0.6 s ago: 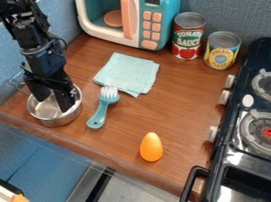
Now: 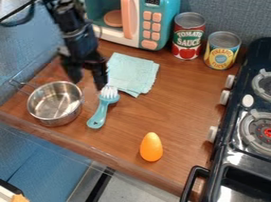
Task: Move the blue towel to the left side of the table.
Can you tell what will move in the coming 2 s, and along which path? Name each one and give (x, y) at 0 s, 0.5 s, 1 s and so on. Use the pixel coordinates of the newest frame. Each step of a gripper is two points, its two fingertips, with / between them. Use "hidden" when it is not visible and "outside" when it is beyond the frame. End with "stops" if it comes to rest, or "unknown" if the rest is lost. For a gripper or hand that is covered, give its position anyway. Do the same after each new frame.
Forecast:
light blue towel: (127, 74) (127, 74) (127, 73) (125, 72) (114, 66)
black robot gripper: (77, 82)/(100, 89) (108, 70)/(131, 76) (114, 71)/(136, 77) (112, 70)/(133, 77) (102, 64)/(122, 71)

